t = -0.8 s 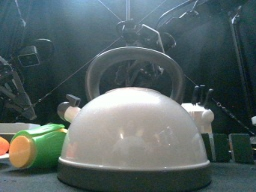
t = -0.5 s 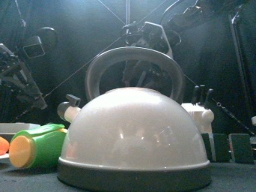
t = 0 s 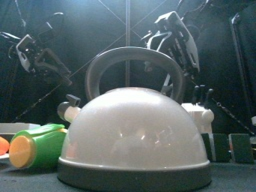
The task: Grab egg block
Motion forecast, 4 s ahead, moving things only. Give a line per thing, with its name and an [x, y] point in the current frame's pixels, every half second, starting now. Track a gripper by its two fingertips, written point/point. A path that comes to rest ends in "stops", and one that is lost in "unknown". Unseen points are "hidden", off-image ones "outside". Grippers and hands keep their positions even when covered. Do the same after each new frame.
left gripper: [70, 74]/[70, 84] [71, 75]/[70, 85] [70, 77]/[69, 87] [70, 79]/[68, 88] [69, 80]/[68, 90] stops
right gripper: [148, 70]/[163, 95] [177, 67]/[196, 82] [210, 81]/[232, 87] [238, 114]/[255, 115] [247, 135]/[255, 136] [249, 144]/[255, 145] [250, 146]/[255, 147] [251, 144]/[255, 145] [253, 143]/[255, 144]

